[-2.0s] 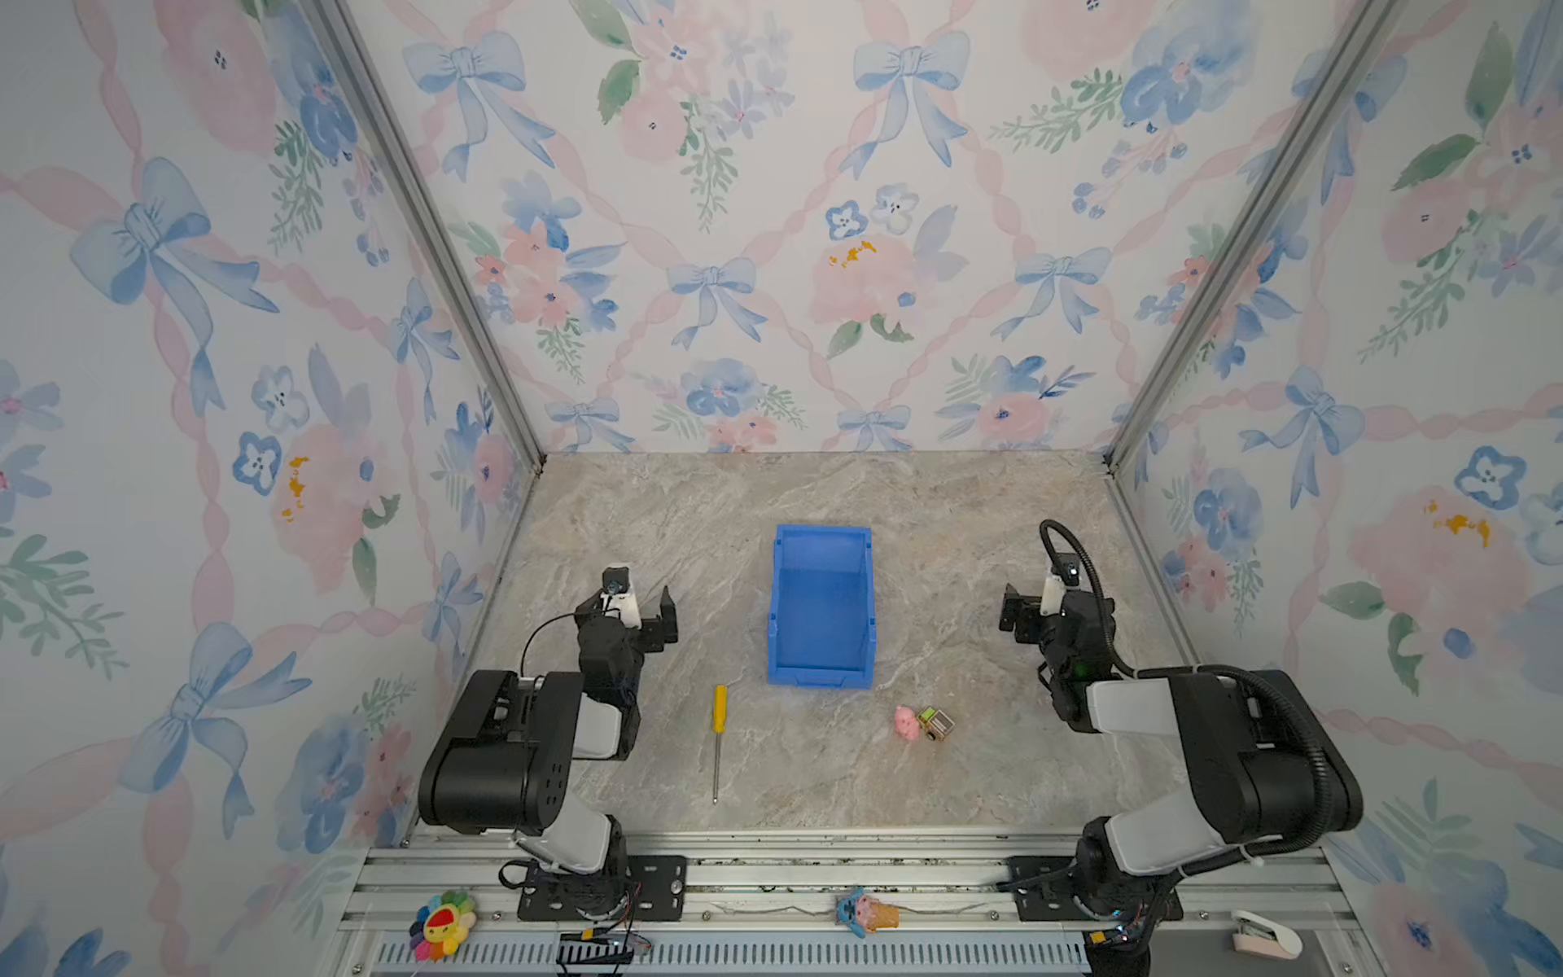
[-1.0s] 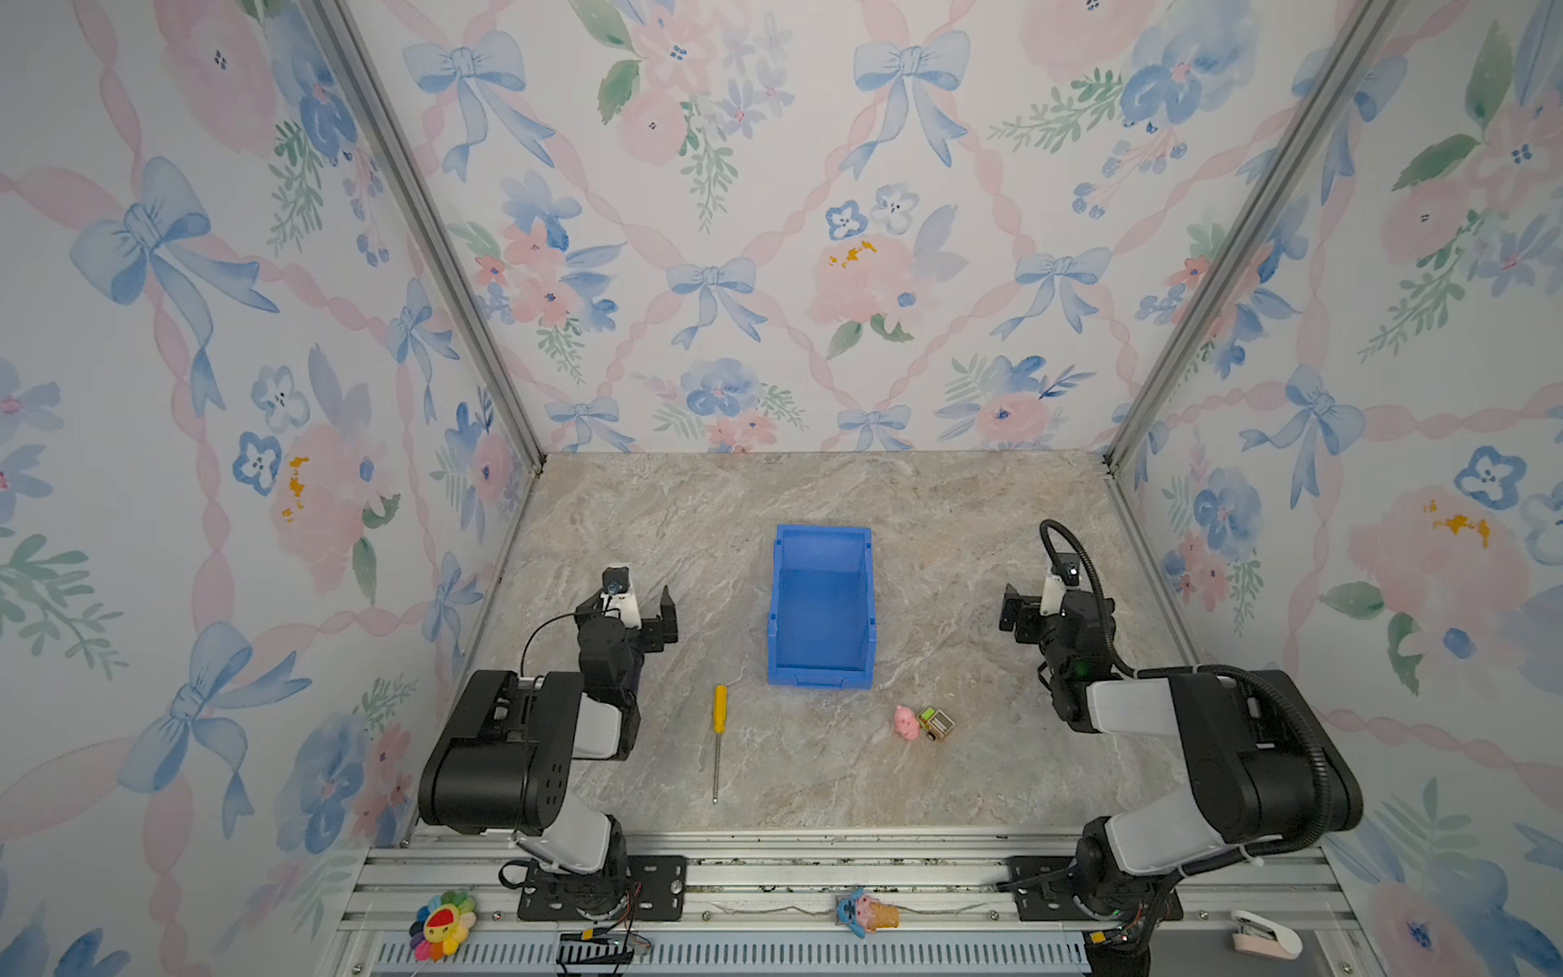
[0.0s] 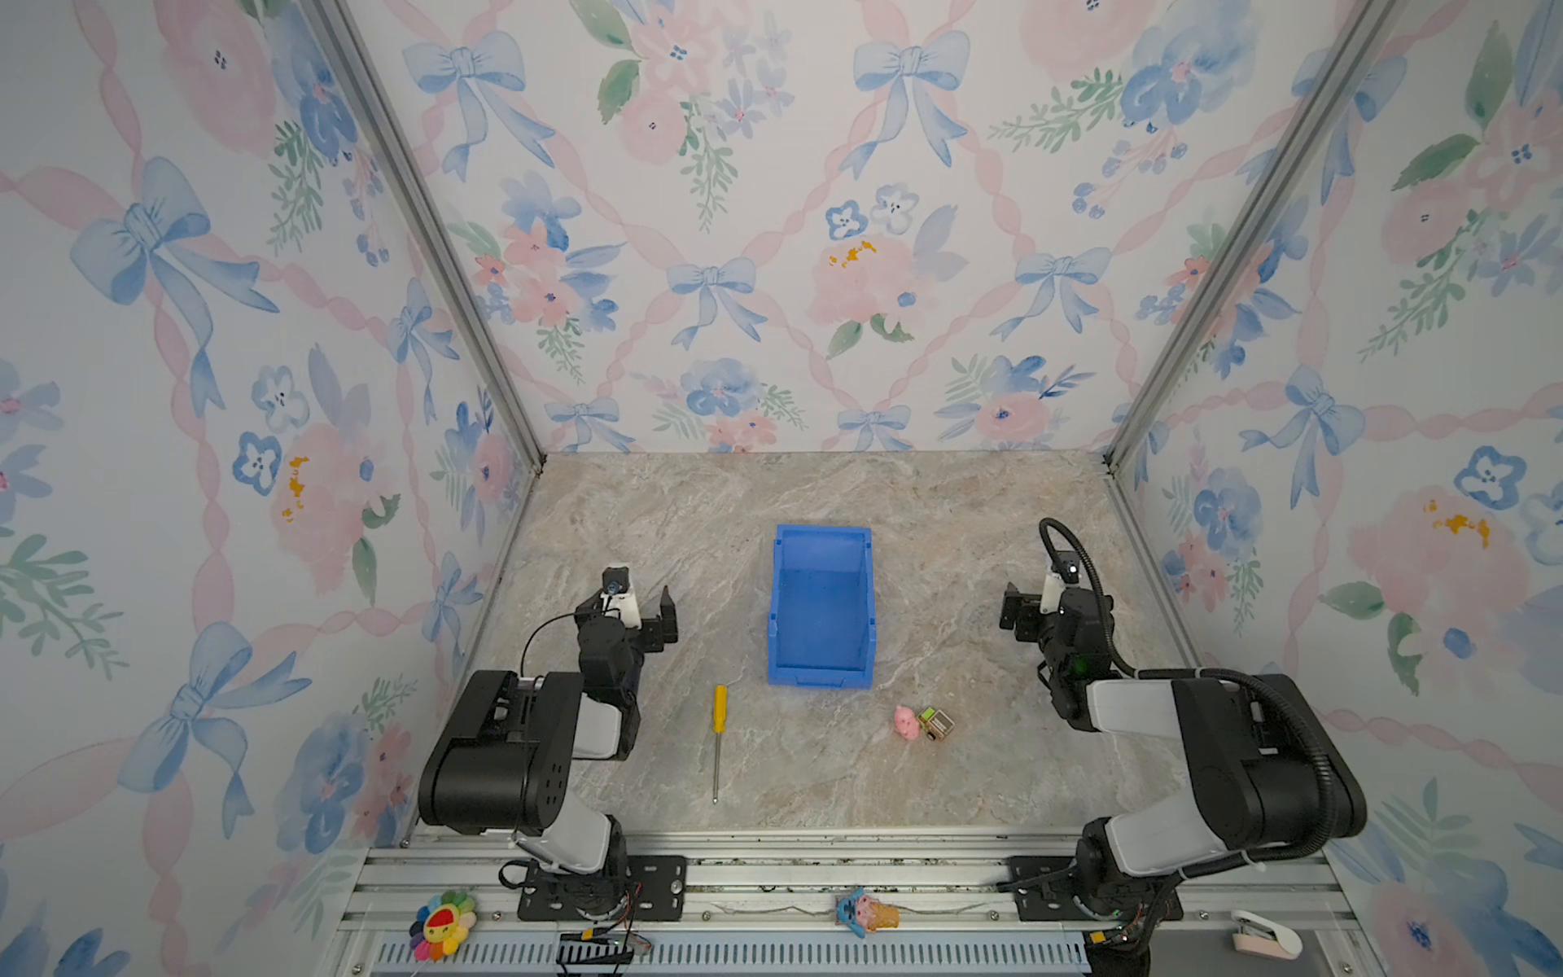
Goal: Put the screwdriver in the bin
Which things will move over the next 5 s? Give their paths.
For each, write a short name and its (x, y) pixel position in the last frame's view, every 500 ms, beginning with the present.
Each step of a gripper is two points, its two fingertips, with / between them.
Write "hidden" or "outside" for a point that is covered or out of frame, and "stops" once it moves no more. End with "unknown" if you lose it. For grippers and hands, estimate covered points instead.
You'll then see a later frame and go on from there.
yellow-handled screwdriver: (718, 735) (718, 735) (718, 735) (718, 735) (718, 735) (718, 735) (709, 737) (710, 706) (740, 623) (807, 601) (823, 606)
left gripper: (593, 594)/(667, 589) (589, 569)/(662, 562) (613, 579)/(684, 574) (662, 623)/(728, 618) (683, 668)/(741, 665) (699, 695)/(736, 695) (703, 701)/(727, 701) (703, 671)/(725, 671) (730, 591)/(752, 591) (797, 572)/(819, 572) (813, 576)/(835, 576)
right gripper: (1011, 581)/(1079, 586) (1026, 567)/(1094, 572) (1023, 547)/(1094, 552) (965, 579)/(1033, 581) (919, 598)/(988, 599) (901, 594)/(969, 594) (897, 587)/(965, 587) (896, 580)/(965, 580) (906, 572)/(974, 572) (928, 563)/(996, 565) (950, 559)/(1018, 562)

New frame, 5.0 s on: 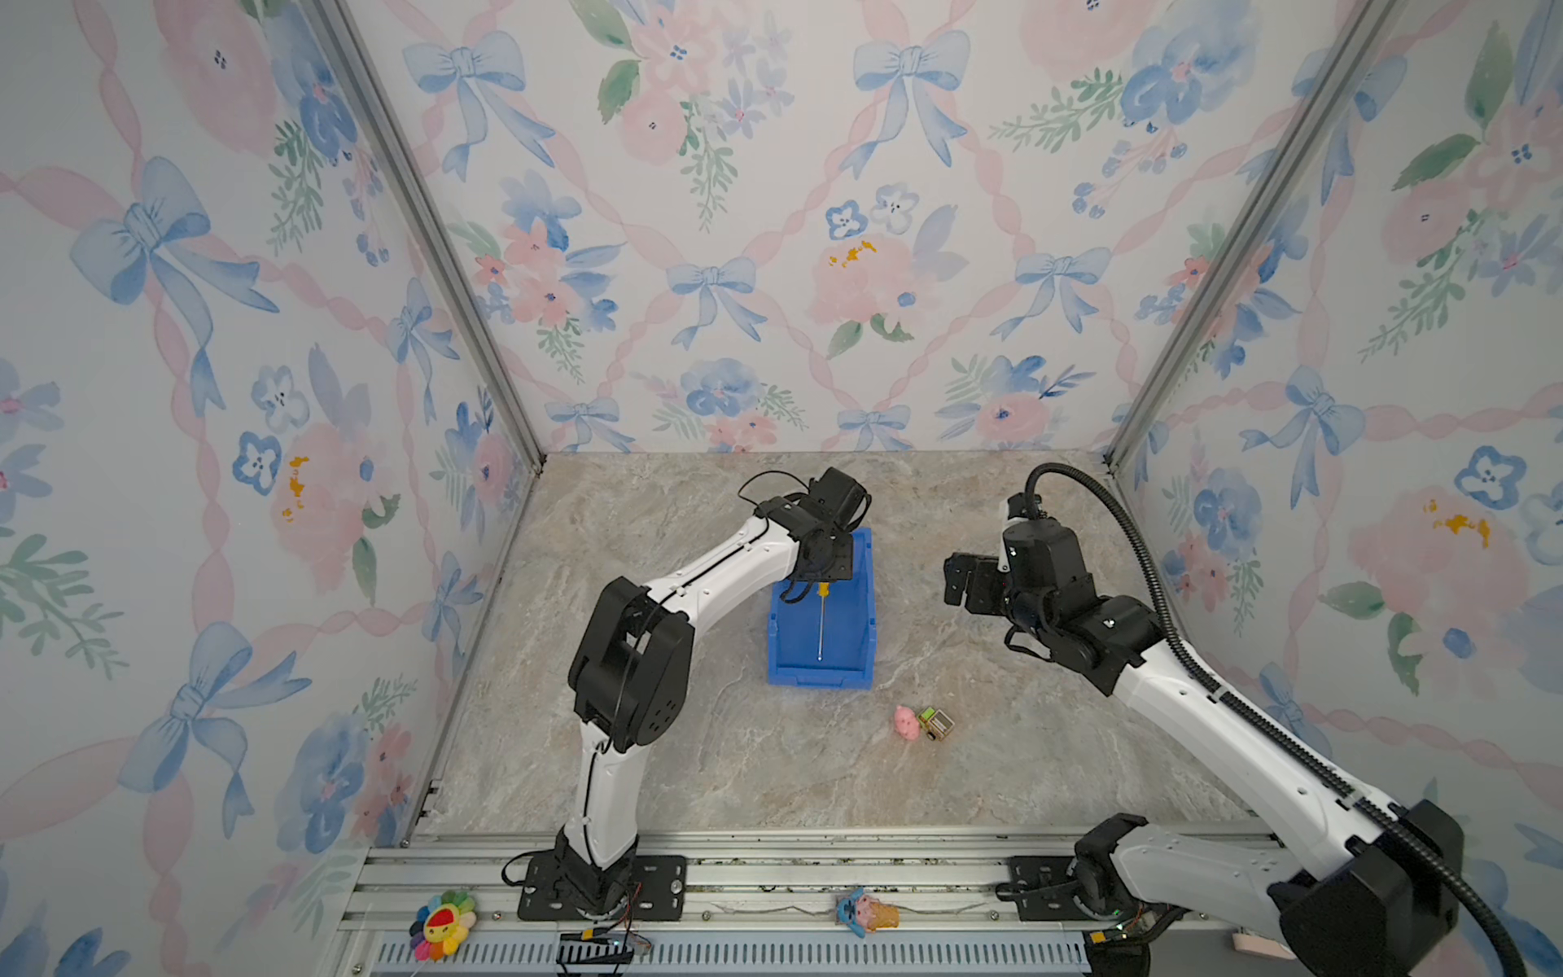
left gripper: (813, 576)/(835, 576) (813, 586)/(835, 586) (813, 596)/(835, 596) (806, 593)/(842, 593) (797, 582)/(849, 582) (760, 565)/(823, 565) (620, 578)/(686, 576) (594, 600)/(663, 595) (584, 616)/(654, 606) (582, 610)/(653, 600) (588, 602)/(656, 592)
right gripper: (950, 559)/(1018, 562) (957, 557)/(1026, 559) (960, 557)/(1028, 559) (964, 557)/(1033, 559) (975, 557)/(1043, 560) (1014, 561)/(1085, 568) (1055, 615)/(1123, 625) (1044, 627)/(1111, 636) (1030, 614)/(1098, 620) (1018, 592)/(1086, 597) (1010, 582)/(1079, 587)

